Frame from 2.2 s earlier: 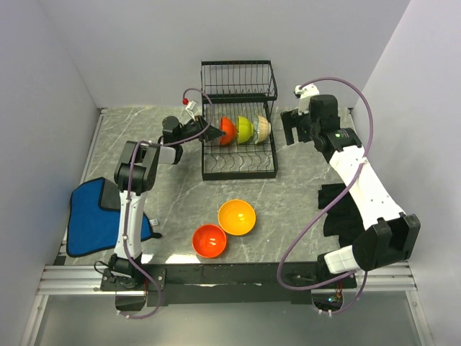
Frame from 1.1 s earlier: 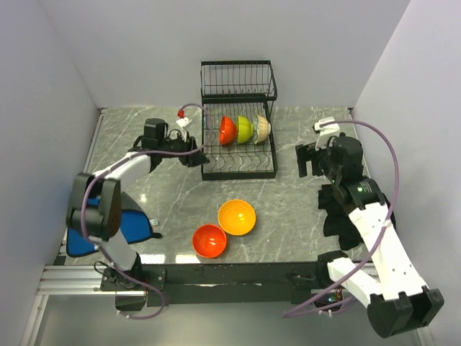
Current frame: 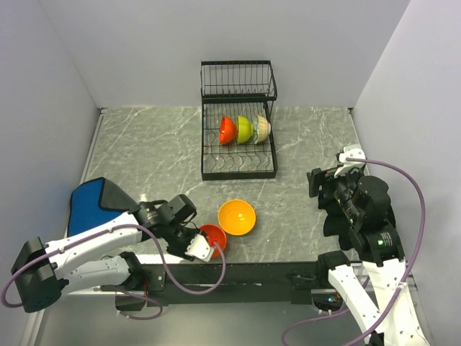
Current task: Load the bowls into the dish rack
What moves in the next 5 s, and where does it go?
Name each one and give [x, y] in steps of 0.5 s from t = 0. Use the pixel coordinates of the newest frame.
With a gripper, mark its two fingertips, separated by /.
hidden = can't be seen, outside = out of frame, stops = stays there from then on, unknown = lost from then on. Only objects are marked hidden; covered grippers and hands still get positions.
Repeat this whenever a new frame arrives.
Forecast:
red-orange bowl: [209, 241] [210, 240] [205, 223] [222, 164] [250, 145] [266, 143] [268, 149] [269, 149] [267, 150] [265, 153] [268, 154]
robot's left gripper: [195, 246]/[190, 256] [199, 245]/[196, 252] [195, 243]/[195, 243] [220, 175]/[220, 175] [258, 148]/[258, 148] [266, 141]/[266, 141] [266, 145]/[266, 145] [266, 146]/[267, 146] [265, 145]/[265, 145] [262, 148]/[262, 148] [266, 151]/[266, 151]
robot's right gripper: [308, 172]/[337, 164] [307, 175]/[335, 168] [303, 173]/[331, 166] [306, 162]/[333, 158] [320, 156]/[348, 158] [321, 159]/[347, 161] [321, 155]/[348, 157] stops

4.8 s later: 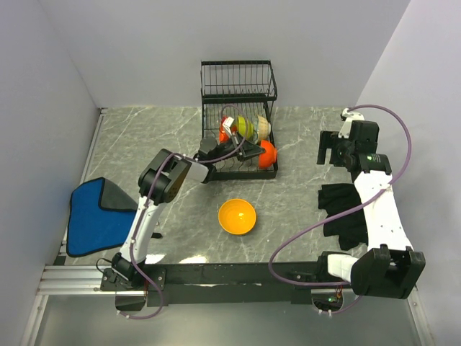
black wire dish rack: [239, 120] [240, 120] [241, 120] [241, 120] [241, 119] [241, 119] [241, 119] [249, 118] stops
red-orange bowl: [228, 130] [229, 130] [229, 130] [229, 130] [229, 130] [230, 129] [230, 129] [238, 128] stops
lime green bowl: [244, 129] [245, 129] [246, 129] [246, 129] [246, 129] [247, 128] [247, 128] [254, 128] stops
cream patterned bowl: [262, 129] [263, 128] [263, 128] [263, 128] [263, 128] [264, 128] [264, 128] [272, 128] stops
robot's right gripper: [320, 156]/[346, 157] [320, 155]/[346, 155] [318, 153]/[344, 153] [312, 151]/[338, 150] [305, 152]/[331, 149] [304, 152]/[330, 148] [296, 152]/[321, 146] [294, 148]/[318, 141] stops

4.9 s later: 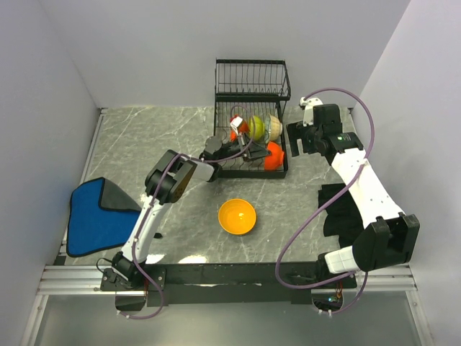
robot's left gripper: [271, 154]/[271, 154] [267, 148]/[268, 148] [265, 152]/[266, 149] [253, 150]/[259, 148] [234, 146]/[243, 151] [239, 166]/[247, 175] [245, 160]/[254, 163] [252, 156]/[261, 157] [255, 155]/[264, 157] [263, 155]/[266, 156] [264, 157]/[265, 158]
robot's right gripper: [293, 148]/[318, 141] [291, 148]/[316, 141] [290, 148]/[315, 141] [293, 145]/[318, 138] [304, 158]/[331, 151] [318, 162]/[347, 160] [322, 165]/[352, 166] [322, 170]/[351, 173] stops

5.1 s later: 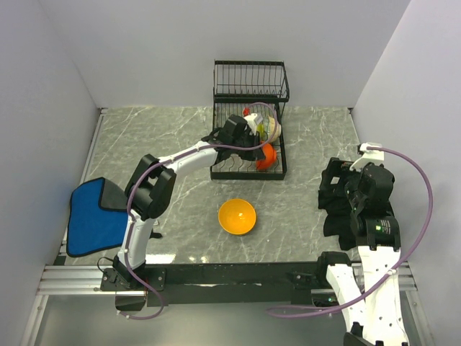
red-orange bowl: [266, 156] [266, 156] [270, 155] [274, 150] [277, 153] [278, 155] [277, 153] [273, 155] stops
robot's left gripper: [264, 158]/[265, 158] [264, 158]/[265, 159] [270, 159]/[271, 159] [273, 152]/[273, 152] [274, 154]/[275, 154] [275, 155]/[275, 155] [269, 152]/[270, 152] [268, 158]/[268, 158] [266, 159]/[266, 159] [264, 152]/[268, 151] [233, 161]/[239, 168]
robot's right gripper: [324, 171]/[352, 175] [324, 171]/[352, 175] [324, 172]/[352, 176] [324, 172]/[351, 176] [327, 170]/[354, 176] [331, 169]/[358, 175] [334, 166]/[361, 174] [333, 165]/[359, 173] [332, 163]/[359, 171] [333, 161]/[360, 169] [327, 165]/[353, 171]

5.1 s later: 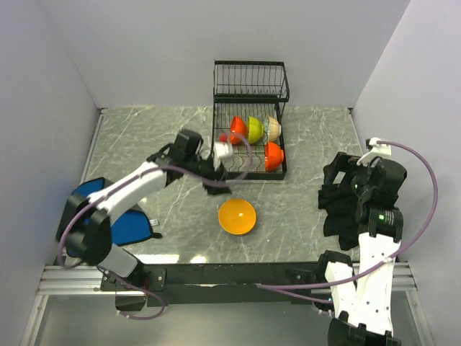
yellow bowl: [237, 217] [237, 217] [237, 217] [237, 217] [237, 217] [239, 212] [236, 213] [243, 199] [245, 169] [248, 159] [250, 156]
robot's left gripper: [229, 177]/[232, 192] [228, 220]/[223, 236] [229, 223]/[226, 234] [228, 228]/[225, 234] [227, 230]/[227, 232] [234, 224]/[234, 224] [230, 229]/[230, 229] [240, 203]/[240, 203] [246, 162]/[246, 162] [248, 150]/[248, 150] [249, 148]/[249, 148]
robot's right gripper: [326, 167]/[352, 171] [323, 173]/[351, 173] [324, 179]/[353, 179] [325, 179]/[354, 181] [327, 179]/[356, 182] [327, 177]/[356, 181] [327, 177]/[355, 180] [326, 176]/[354, 180] [330, 166]/[358, 170] [332, 161]/[360, 166] [333, 157]/[361, 163]

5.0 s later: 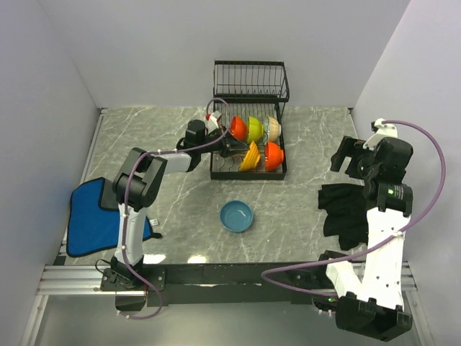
yellow bowl: [250, 156] [249, 156] [249, 156] [249, 157] [249, 157] [249, 157] [249, 156] [249, 152] [254, 148] [259, 149] [258, 153]
robot's left gripper: [249, 148]/[249, 148] [250, 145]/[252, 141] [254, 140]/[261, 139] [255, 146]/[263, 148] [246, 145]/[255, 146] [248, 150]/[253, 151] [253, 154]/[253, 154] [252, 150]/[252, 150] [250, 143]/[250, 143] [256, 142]/[256, 142] [256, 148]/[256, 148]

